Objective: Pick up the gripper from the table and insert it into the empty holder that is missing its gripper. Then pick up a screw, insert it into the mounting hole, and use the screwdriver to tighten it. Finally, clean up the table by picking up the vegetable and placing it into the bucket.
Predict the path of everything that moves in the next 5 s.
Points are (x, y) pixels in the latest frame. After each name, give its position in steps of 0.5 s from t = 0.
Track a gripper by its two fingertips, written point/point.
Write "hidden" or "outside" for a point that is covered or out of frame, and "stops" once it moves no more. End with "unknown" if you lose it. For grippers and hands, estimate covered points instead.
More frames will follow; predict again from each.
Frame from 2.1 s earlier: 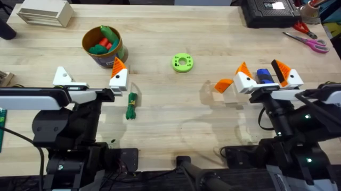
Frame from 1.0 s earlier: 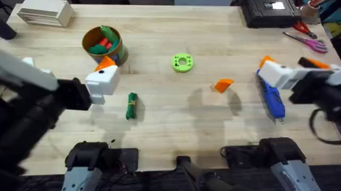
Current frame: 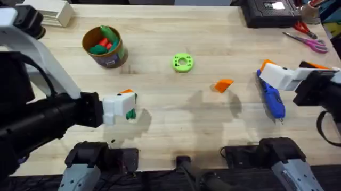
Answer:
left gripper: (74, 90)/(131, 90) (88, 80)/(143, 89) (104, 70)/(157, 87) (119, 59)/(171, 86) (135, 70)/(178, 99) (139, 73)/(180, 102) stops
right gripper: (265, 60)/(302, 63) (265, 60)/(302, 63) (265, 60)/(302, 63) (265, 60)/(302, 63) (265, 60)/(302, 63) (265, 60)/(302, 63) (263, 61)/(299, 63) (244, 71)/(272, 67) (216, 89)/(220, 79) (220, 87)/(223, 81) (227, 83)/(229, 79)

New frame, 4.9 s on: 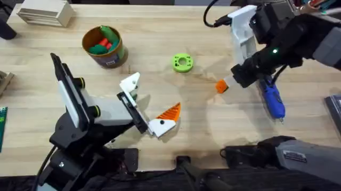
orange gripper finger: (224, 85) (247, 64) (208, 62) (166, 73) (152, 79) (150, 79) (148, 79) (141, 79) (136, 78) (132, 76) (140, 79)
left gripper: (139, 73)/(180, 102) (139, 73)/(180, 102) (139, 73)/(180, 102) (139, 73)/(180, 102) (138, 72)/(180, 102) (137, 72)/(179, 101) (136, 72)/(179, 100) (132, 70)/(176, 96) (128, 69)/(173, 91) (125, 68)/(170, 88) (153, 71)/(175, 95)
right gripper: (223, 86)/(225, 82) (248, 62)/(250, 61) (210, 60)/(213, 63) (170, 70)/(173, 74) (156, 75)/(159, 80) (154, 75)/(158, 80) (151, 74)/(155, 80) (142, 74)/(147, 80) (134, 73)/(140, 79) (129, 72)/(135, 77) (129, 68)/(141, 78)

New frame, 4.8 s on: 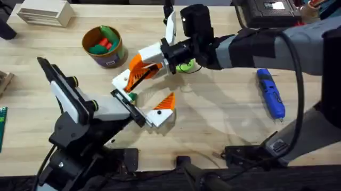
left gripper: (150, 70)/(174, 92) (157, 73)/(178, 99) (158, 75)/(179, 100) (158, 75)/(179, 101) (156, 74)/(178, 99) (155, 73)/(177, 97) (153, 72)/(176, 96) (154, 73)/(177, 97) (157, 76)/(179, 100) stops
right gripper: (129, 69)/(140, 79) (128, 66)/(143, 77) (140, 70)/(149, 81) (144, 74)/(150, 82) (142, 76)/(148, 81) (139, 74)/(145, 81) (134, 72)/(142, 80) (134, 68)/(142, 76) (145, 59)/(154, 65) (162, 48)/(178, 48) (170, 52)/(186, 50)

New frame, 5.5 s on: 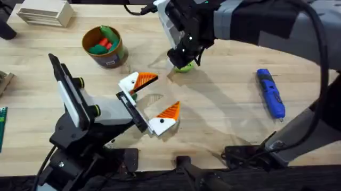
right gripper: (172, 67)/(182, 65) (175, 66)/(178, 65) (175, 64)/(177, 63) (176, 55)/(178, 54) (149, 62)/(151, 61) (137, 74)/(139, 73) (131, 81)/(134, 81) (130, 82)/(133, 79) (129, 83)/(132, 76) (128, 84)/(132, 73) (147, 92)/(158, 76)

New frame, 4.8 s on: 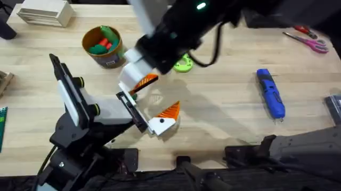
orange gripper finger: (143, 81) (152, 90) stops
blue electric screwdriver: (271, 94) (271, 94) (271, 94) (271, 94) (282, 76) (276, 45) (213, 35) (144, 41) (142, 37) stops
left gripper: (158, 76)/(180, 101) (166, 85)/(170, 91) (167, 87)/(168, 89) stops
right gripper: (127, 85)/(131, 71) (178, 102)/(198, 83) (214, 100)/(234, 85) (244, 89)/(261, 78) (269, 65)/(281, 60) (270, 27)/(283, 22) (212, 16)/(223, 8) (129, 38)/(136, 23) (127, 34)/(134, 19) stops

